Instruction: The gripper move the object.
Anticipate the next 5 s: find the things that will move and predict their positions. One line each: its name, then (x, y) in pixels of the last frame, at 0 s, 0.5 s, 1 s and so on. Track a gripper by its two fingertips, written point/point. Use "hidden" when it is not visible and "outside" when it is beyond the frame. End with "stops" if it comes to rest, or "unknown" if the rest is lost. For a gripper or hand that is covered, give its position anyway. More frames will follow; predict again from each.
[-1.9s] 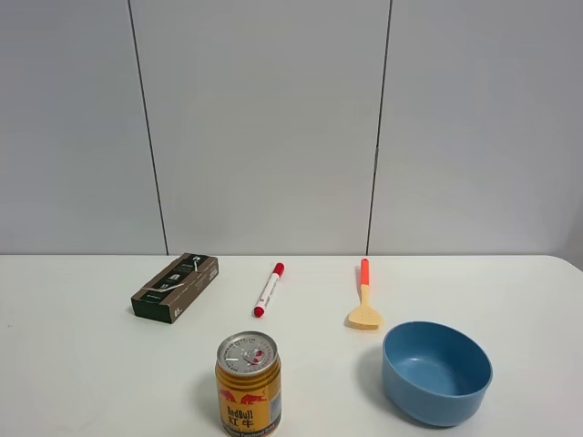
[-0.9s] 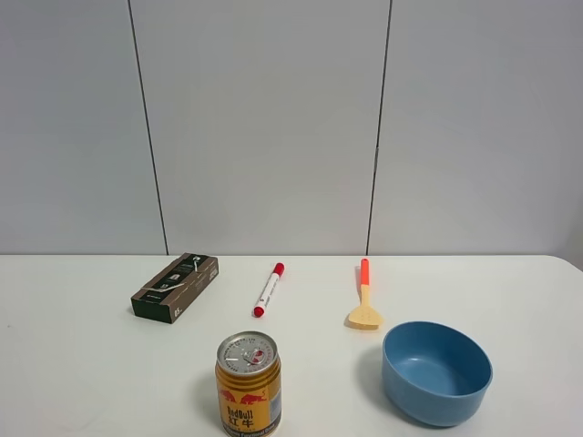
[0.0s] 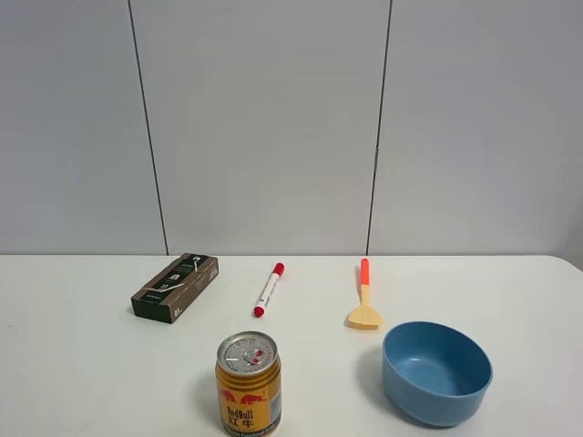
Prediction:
white marker with red cap: (269, 290) (269, 290) (269, 290) (269, 290) (269, 290) (269, 290) (269, 290) (269, 290) (269, 290) (265, 263) (261, 236)
black robot gripper: outside outside (3, 95)/(99, 86) (206, 176)/(285, 175) (260, 230)/(328, 235) (256, 251)/(319, 257) (241, 269)/(301, 277) (238, 278)/(296, 287) (235, 283)/(292, 292) (246, 260)/(282, 265) (257, 236)/(271, 237)

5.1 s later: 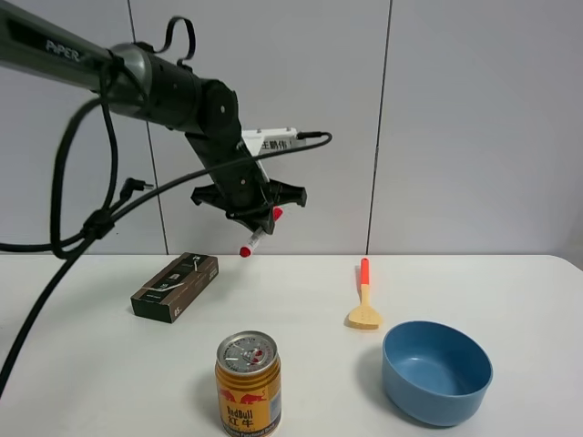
white marker with red cap: (261, 232) (236, 204) (181, 224) (110, 326) (102, 368) (102, 398) (109, 400) (117, 398) stops
black robot gripper: (259, 232)/(270, 233) (235, 203)/(248, 206) (179, 221)/(195, 223) (105, 321)/(124, 320) (98, 363)/(118, 360) (98, 393)/(117, 390) (104, 395)/(124, 393) (112, 394)/(133, 392) (34, 392)/(167, 385) (1, 334)/(154, 327) (0, 248)/(96, 232)

